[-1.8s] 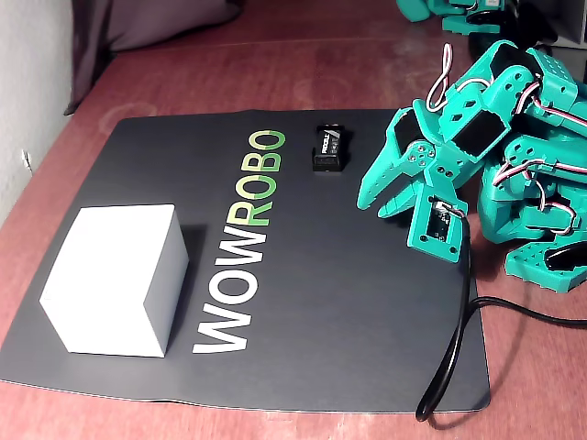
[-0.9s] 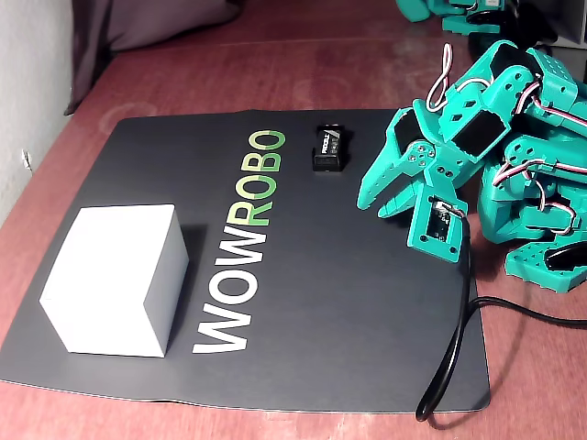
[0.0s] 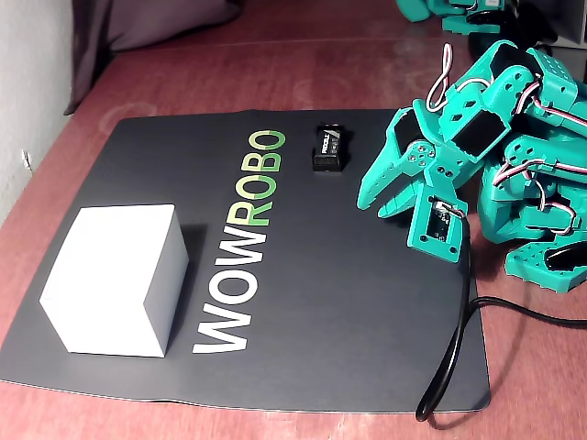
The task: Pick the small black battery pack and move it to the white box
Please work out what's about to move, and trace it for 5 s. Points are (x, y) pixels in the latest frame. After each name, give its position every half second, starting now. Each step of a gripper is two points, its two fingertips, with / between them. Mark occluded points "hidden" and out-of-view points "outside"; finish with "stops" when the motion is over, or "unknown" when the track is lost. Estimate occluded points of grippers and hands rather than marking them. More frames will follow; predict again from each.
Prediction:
gripper: (370, 218)/(368, 209) (370, 218)/(368, 209) (370, 218)/(368, 209) (370, 218)/(368, 209) (369, 216)/(368, 208) (348, 198)/(348, 177) (328, 156)/(337, 138) (345, 152)/(347, 132) (317, 116)/(318, 97) (341, 120)/(336, 102) (347, 139)/(347, 122)

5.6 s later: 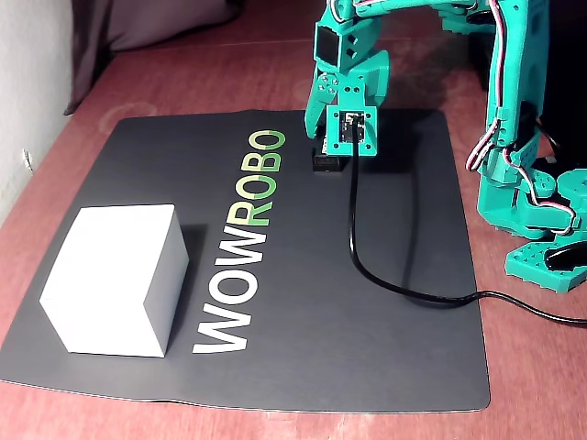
small black battery pack: (328, 148) (328, 148) (328, 148) (328, 148) (328, 148) (328, 148) (330, 148) (336, 148) (339, 148) stops
gripper: (339, 145)/(340, 128) (329, 149)/(329, 132) (333, 158)/(333, 141) (334, 162)/(338, 146) (334, 162)/(339, 146) (335, 162)/(340, 145) (343, 162)/(348, 146) (347, 163)/(348, 147) (346, 167)/(341, 151) (347, 166)/(343, 154) (349, 165)/(345, 154)

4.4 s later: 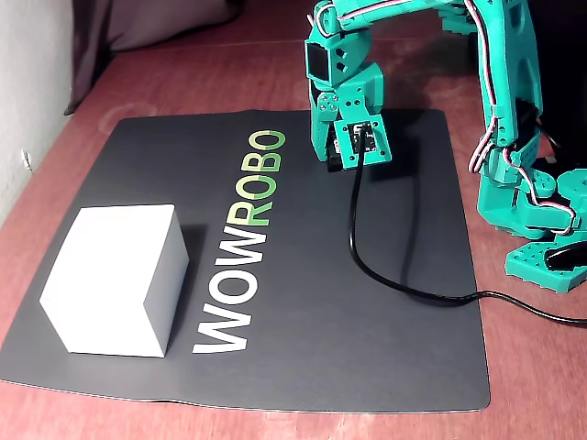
gripper: (347, 166)/(343, 154) (349, 165)/(345, 154) (349, 165)/(345, 154) (348, 163)/(344, 153) (347, 161)/(344, 151) (322, 144)/(320, 139) (339, 145)/(335, 131) (335, 133)/(329, 118) (337, 146)/(331, 131) (344, 155)/(338, 140) (347, 161)/(342, 150)

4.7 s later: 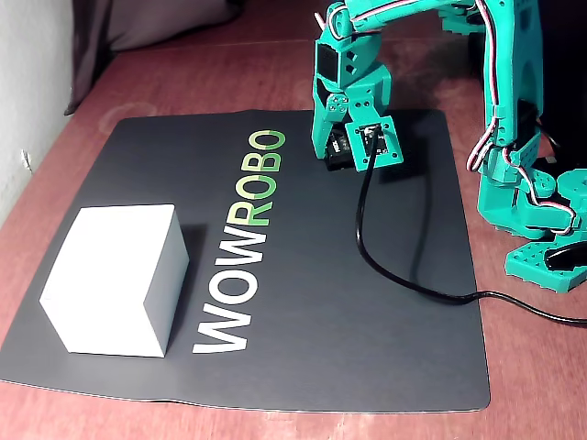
small black battery pack: (338, 147) (341, 146) (343, 145) (322, 135) (235, 113) (160, 108) (89, 108) (73, 131) (93, 170) (113, 209) (112, 224)
gripper: (346, 161)/(340, 146) (347, 161)/(342, 150) (347, 161)/(342, 150) (324, 147)/(318, 135) (239, 128)/(234, 113) (137, 112)/(131, 93) (80, 124)/(72, 103) (96, 177)/(81, 159) (127, 223)/(110, 208) (131, 232)/(114, 217) (125, 229)/(108, 213)

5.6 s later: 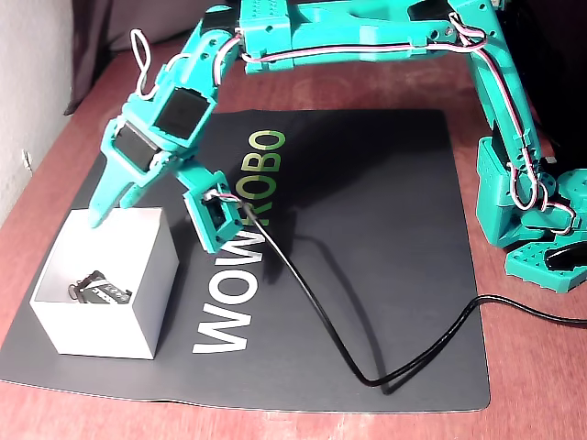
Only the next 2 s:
gripper: (121, 222)/(99, 200) (160, 157)/(159, 136) (252, 164)/(253, 148) (331, 194)/(331, 194) (366, 203)/(366, 203)

